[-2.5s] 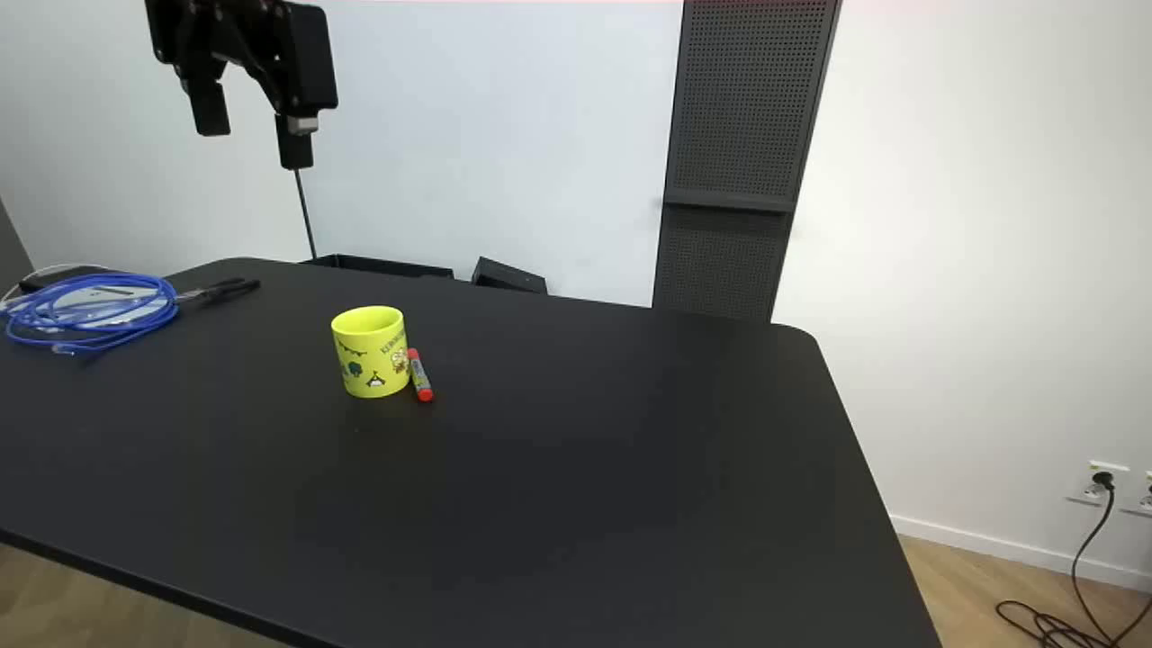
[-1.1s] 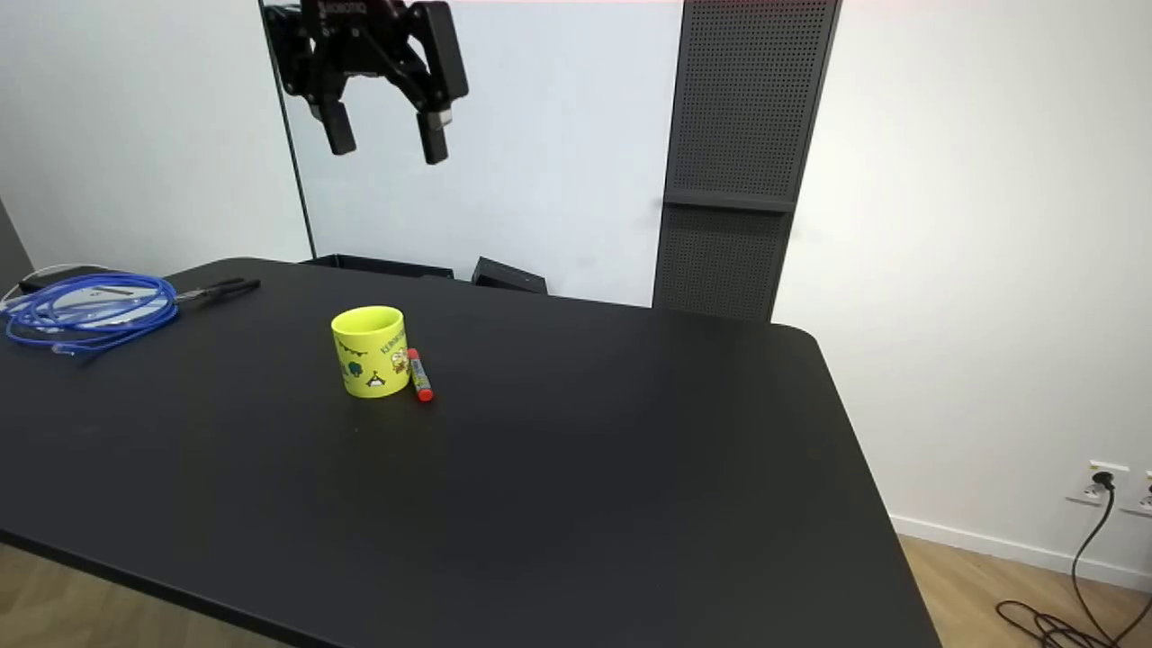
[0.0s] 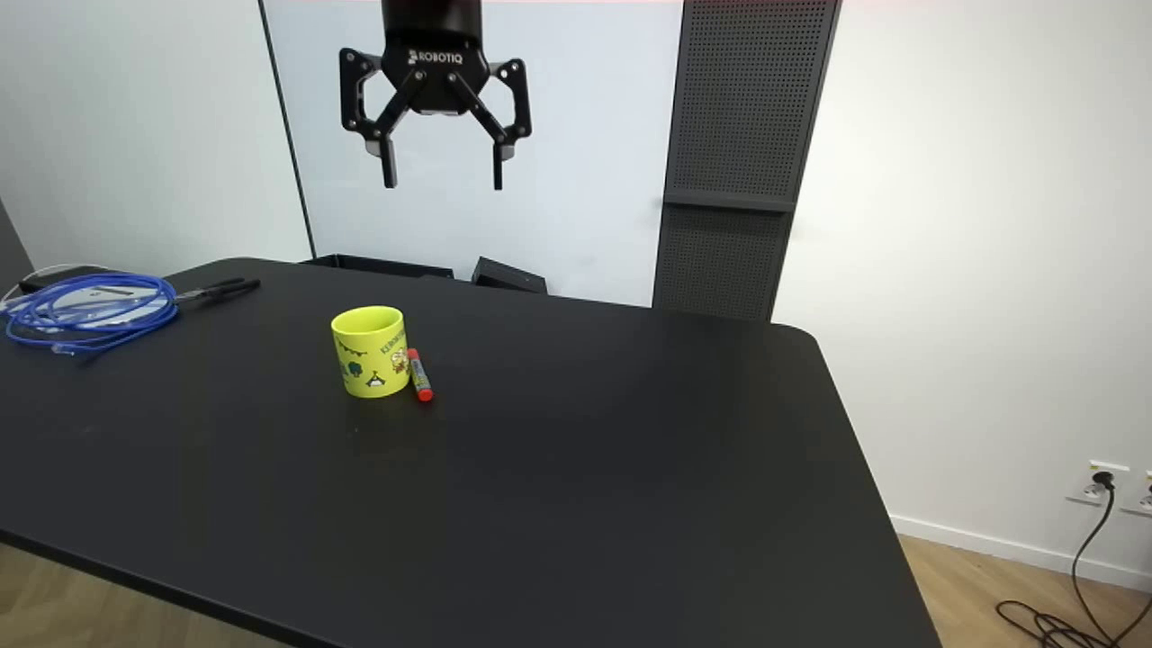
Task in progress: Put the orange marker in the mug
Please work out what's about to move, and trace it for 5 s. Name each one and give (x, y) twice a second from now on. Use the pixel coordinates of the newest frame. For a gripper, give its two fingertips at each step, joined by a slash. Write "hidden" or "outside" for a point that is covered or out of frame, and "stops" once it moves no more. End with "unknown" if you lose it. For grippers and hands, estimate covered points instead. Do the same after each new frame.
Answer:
gripper: (495, 188)/(398, 187) (497, 227)/(417, 244) (490, 252)/(419, 264) (475, 283)/(402, 297) (448, 332)/(377, 349) (467, 343)/(401, 366) (495, 347)/(431, 374) (465, 361)/(401, 386) (448, 371)/(388, 393) (439, 384)/(412, 394) (440, 382)/(426, 386)

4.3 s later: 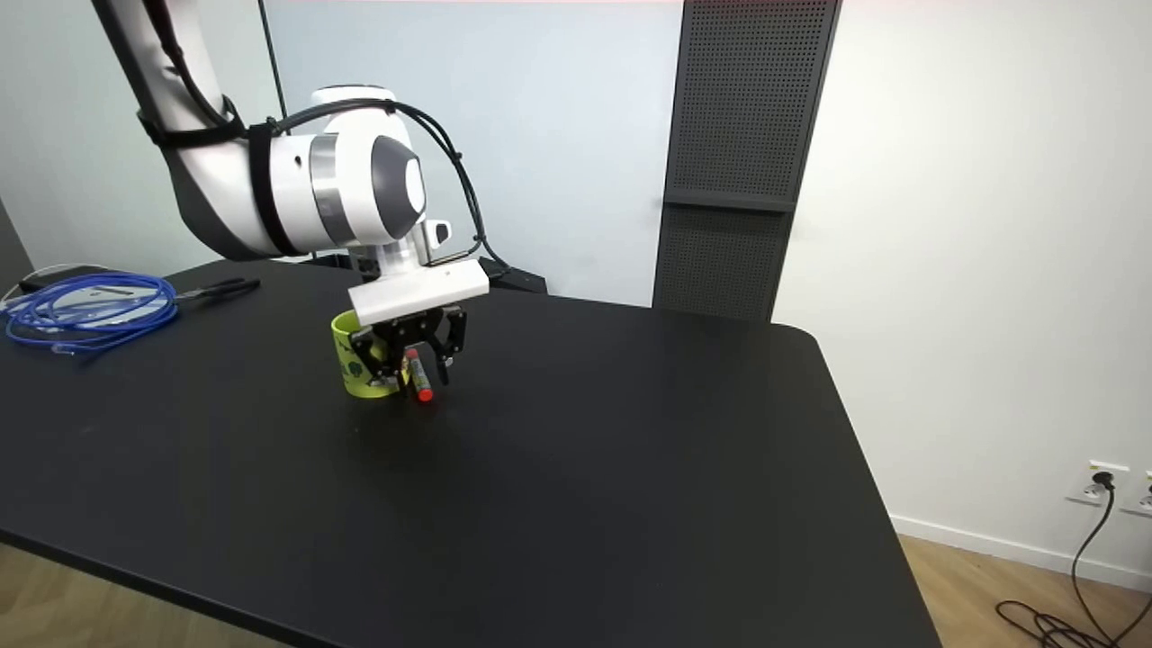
orange-capped marker: (419, 374) (428, 367) (443, 338) (400, 293) (358, 247) (341, 260) (338, 277) (351, 288) (354, 290) (362, 295) (368, 315)
gripper: (442, 381)/(404, 395) (438, 385)/(423, 390) (454, 354)/(440, 358) (455, 282)/(439, 288) (369, 249)/(349, 253) (357, 257)/(335, 258) (338, 273)/(315, 271) (353, 286)/(330, 284) (355, 281)/(332, 280) (370, 288)/(350, 287) (369, 297)/(349, 296)

